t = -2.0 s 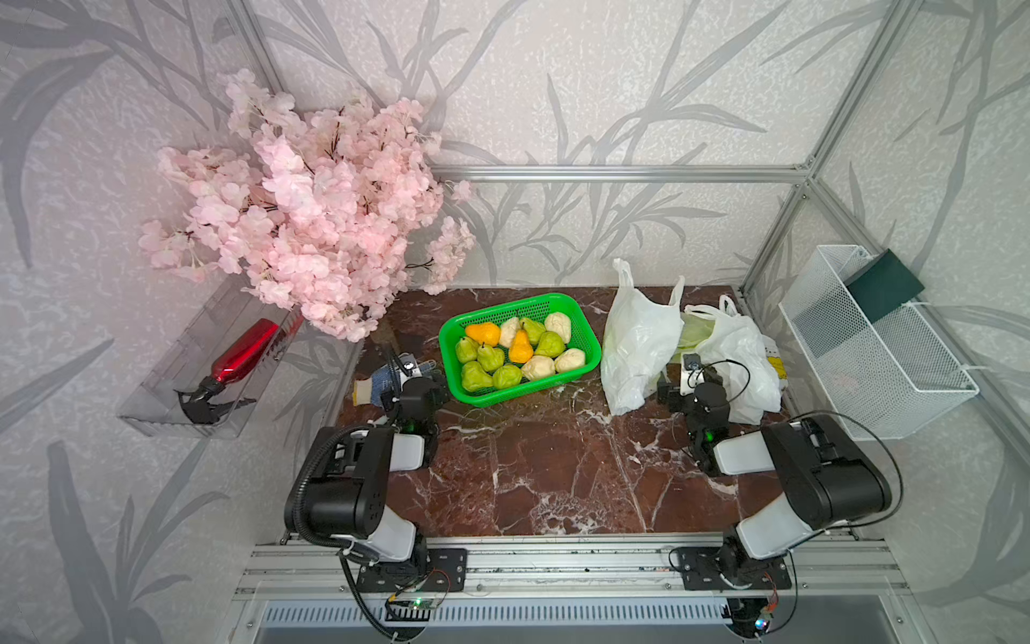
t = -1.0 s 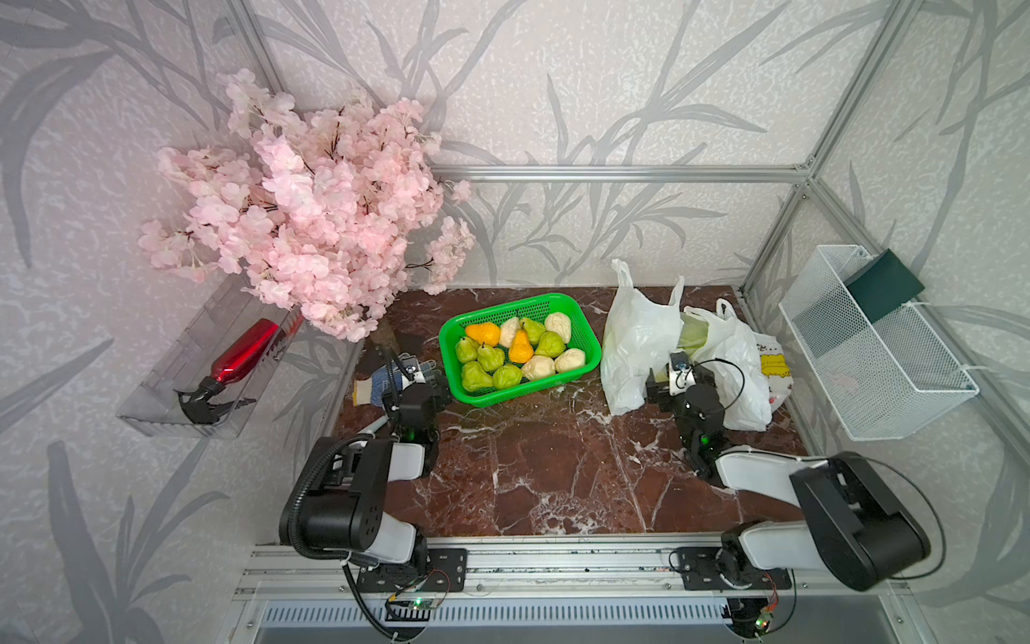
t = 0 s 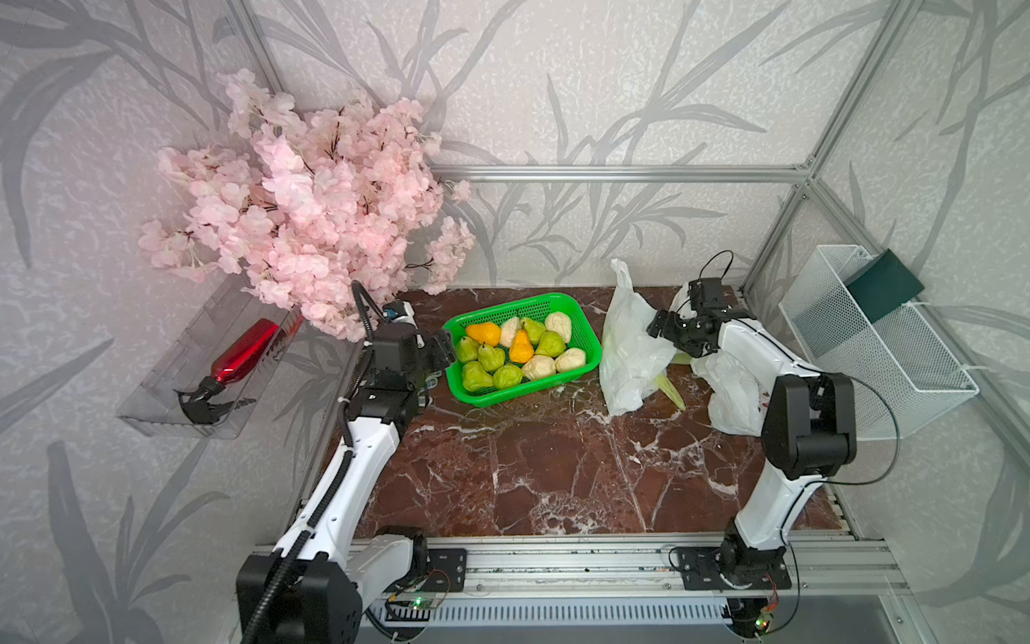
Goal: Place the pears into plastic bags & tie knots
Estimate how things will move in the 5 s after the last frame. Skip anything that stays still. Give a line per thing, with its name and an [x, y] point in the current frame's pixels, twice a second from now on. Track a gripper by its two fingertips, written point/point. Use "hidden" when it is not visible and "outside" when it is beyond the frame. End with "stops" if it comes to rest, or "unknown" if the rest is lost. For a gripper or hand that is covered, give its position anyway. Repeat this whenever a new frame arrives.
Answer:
white printed plastic bag: [634, 345] [631, 349] [623, 361] [597, 379] [587, 386] [589, 380] [518, 377] [505, 396] [497, 411] [497, 409] [505, 412]
robot's left gripper: [421, 342]/[449, 332] [459, 334]/[484, 329] [450, 337]/[475, 324] [472, 360]/[502, 345] [505, 362]/[534, 352] [526, 339]/[526, 339] [490, 322]/[490, 322] [474, 334]/[474, 334] [456, 345]/[457, 345] [459, 344]/[459, 344] [467, 348]/[467, 348]
robot's right gripper: [646, 329]/[674, 343] [661, 297]/[661, 297] [545, 376]/[553, 372] [577, 354]/[597, 353] [600, 367]/[626, 367] [643, 361]/[668, 365] [608, 338]/[632, 341] [558, 330]/[584, 328] [540, 339]/[566, 334] [539, 345]/[565, 340] [545, 343]/[556, 340]

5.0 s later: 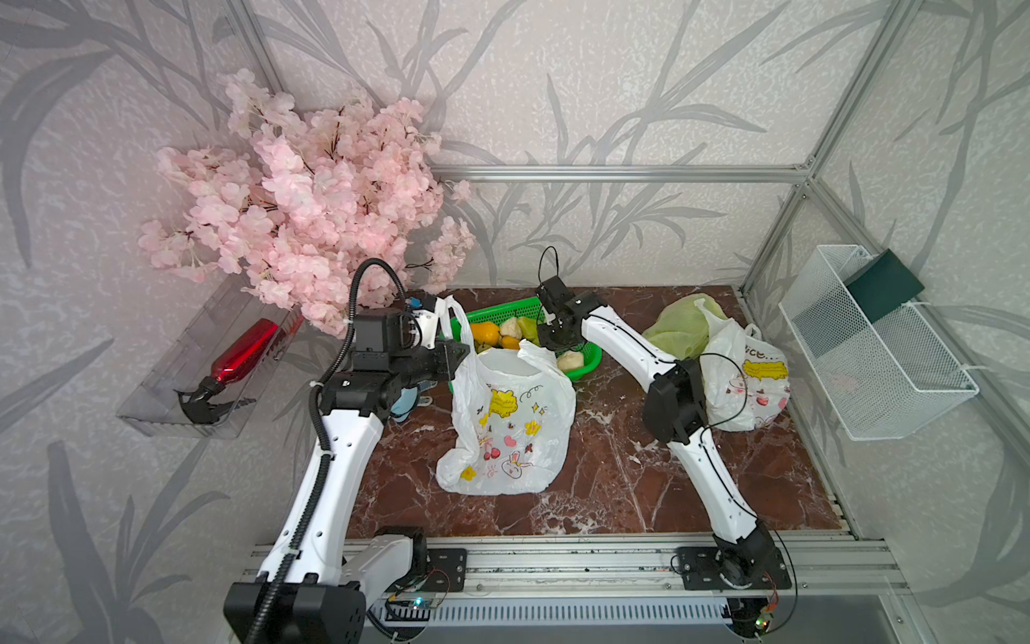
white printed plastic bag: [505, 412] [509, 410] [512, 409] [516, 410] [515, 412] [517, 415] [510, 414] [497, 413] [483, 407] stops
green pear: [550, 345] [545, 311] [532, 335] [555, 334] [541, 351] [530, 351] hidden hidden hidden hidden hidden
robot's left gripper: [467, 348]/[467, 348] [473, 339]/[474, 339] [485, 338]/[485, 339] [497, 338]/[498, 338] [497, 338]/[497, 338] [510, 339]/[511, 339] [510, 326]/[510, 326] [473, 335]/[474, 336] [439, 333]/[439, 333] [452, 329]/[453, 329] [456, 333]/[456, 333]
robot's right gripper: [545, 343]/[556, 340] [551, 315]/[561, 313] [537, 343]/[545, 342] [552, 353]/[560, 351] [545, 360]/[553, 357] [533, 355]/[541, 352] [514, 387]/[522, 379] [521, 338]/[537, 330] [551, 340]/[575, 334] [553, 368]/[579, 357] [550, 369]/[577, 358]

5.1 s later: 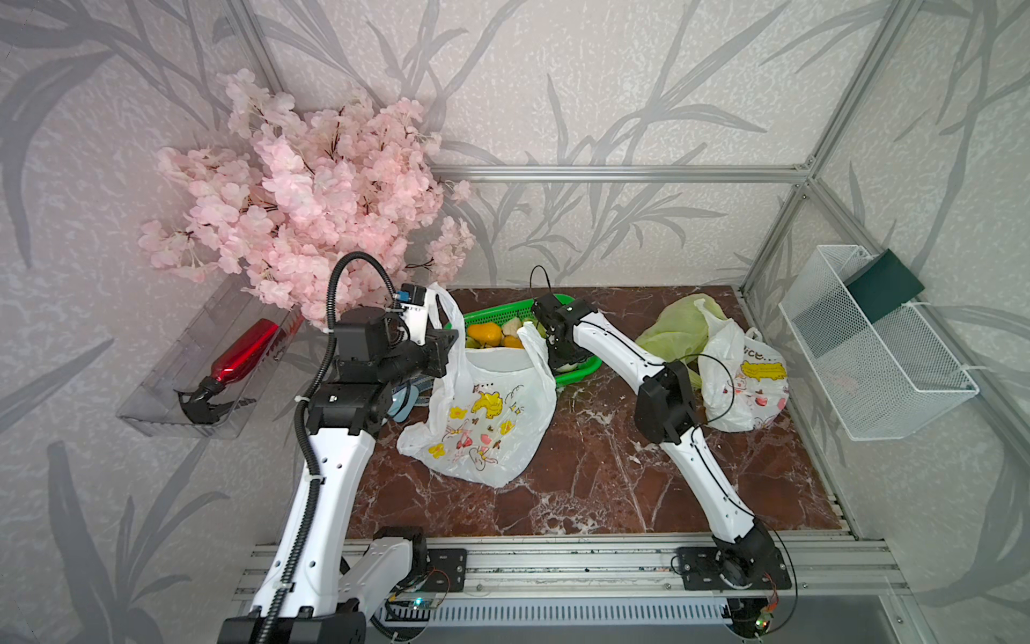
beige pear: [566, 362] [565, 359] [562, 317] [489, 356] hidden hidden hidden hidden hidden hidden hidden
green pear: [536, 330] [536, 330] [536, 330] hidden hidden hidden hidden hidden [525, 337] [498, 356] hidden
robot's left gripper: [456, 333]/[456, 333] [457, 333]/[458, 333] [459, 334]/[459, 334] [465, 334]/[465, 334] [466, 333]/[466, 333] [430, 336]/[431, 336] [448, 329]/[449, 329] [452, 330]/[453, 330] [453, 328]/[453, 328] [458, 326]/[459, 326] [461, 331]/[462, 331]
robot's right gripper: [549, 368]/[577, 355] [549, 358]/[567, 348] [556, 323]/[577, 315] [486, 367]/[499, 356] [480, 380]/[497, 360] [531, 310]/[552, 305] [513, 329]/[537, 320] [520, 323]/[529, 319] [536, 306]/[541, 304] [506, 330]/[510, 329] [476, 372]/[492, 364]

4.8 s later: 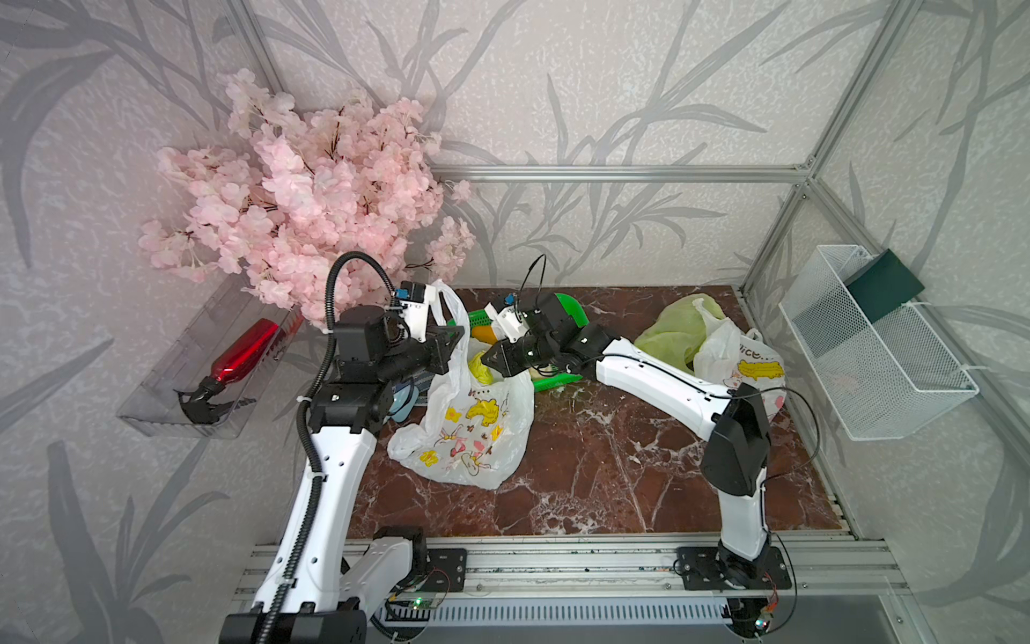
beige pear: [538, 367] [538, 367] [538, 367] [543, 364] [517, 359] [494, 358] [488, 359] hidden hidden hidden hidden
robot's left gripper: [461, 329]/[462, 329] [438, 330]/[439, 330] [439, 327]/[439, 327] [444, 327]/[445, 327] [452, 328]/[452, 328] stops
robot's right gripper: [480, 360]/[484, 358] [514, 341]/[531, 335] [527, 361]/[556, 351] [527, 370]/[545, 363] [525, 352]/[542, 344] [466, 364]/[479, 356] [480, 356]/[496, 352] [451, 382]/[467, 376] [455, 377]/[475, 371] [473, 350]/[497, 344] [493, 358]/[520, 349]

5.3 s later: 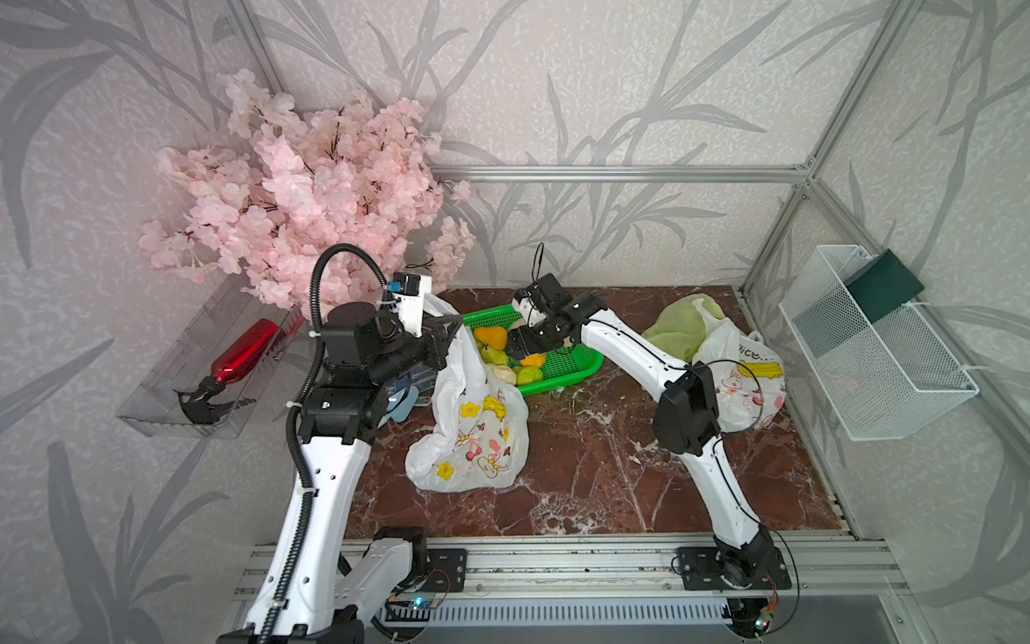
white printed plastic bag: [468, 415] [494, 390] [489, 390] [480, 395] stops
orange pear: [533, 357] hidden hidden [536, 359] [534, 359] [520, 359] [516, 366] [511, 374] [498, 393] [457, 454] [457, 454]
robot's left gripper: [462, 318]/[462, 318] [507, 305]/[508, 305] [457, 318]/[458, 318] [448, 320]/[449, 320] [454, 322]/[454, 322] [464, 319]/[464, 320] [474, 321]/[475, 322] stops
robot's right gripper: [503, 352]/[529, 345] [545, 346]/[569, 345] [541, 340]/[565, 338] [516, 341]/[540, 339] [544, 350]/[554, 349] [503, 342]/[512, 341] [472, 338]/[480, 338] [489, 379]/[495, 377] [475, 389]/[486, 383] [508, 346]/[530, 341] [470, 327]/[497, 320]

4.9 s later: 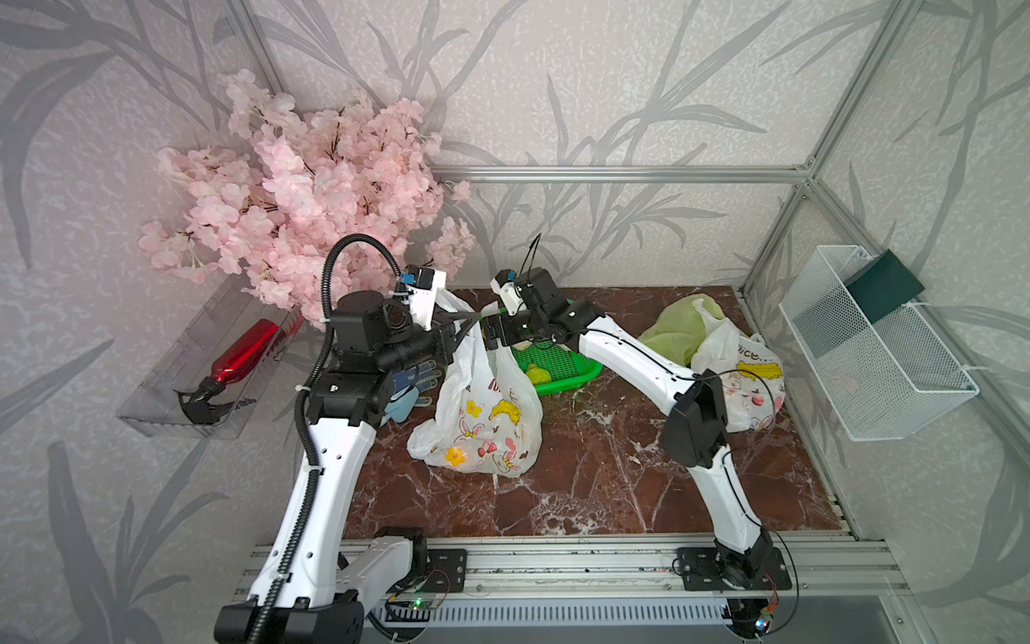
white printed plastic bag: [480, 401] [508, 397] [555, 391] stops
orange pear: [457, 454] [485, 453] [533, 451] [549, 459] stops
robot's left gripper: [476, 315]/[477, 315] [471, 317]/[471, 317] [501, 339]/[502, 339] [524, 325]/[524, 326] [527, 330]/[527, 330] [525, 320]/[528, 323] [521, 326]/[528, 330] [534, 334]/[535, 334] [543, 343]/[543, 343] [534, 335]/[542, 344] [525, 321]/[542, 331]
robot's right gripper: [474, 331]/[502, 323] [509, 324]/[509, 324] [595, 302]/[599, 301] [597, 305]/[630, 290] [531, 336]/[552, 317] [529, 367]/[533, 361] [527, 364]/[530, 359] [548, 298]/[560, 295] [518, 313]/[529, 313] [517, 296]/[517, 296] [517, 287]/[517, 287]

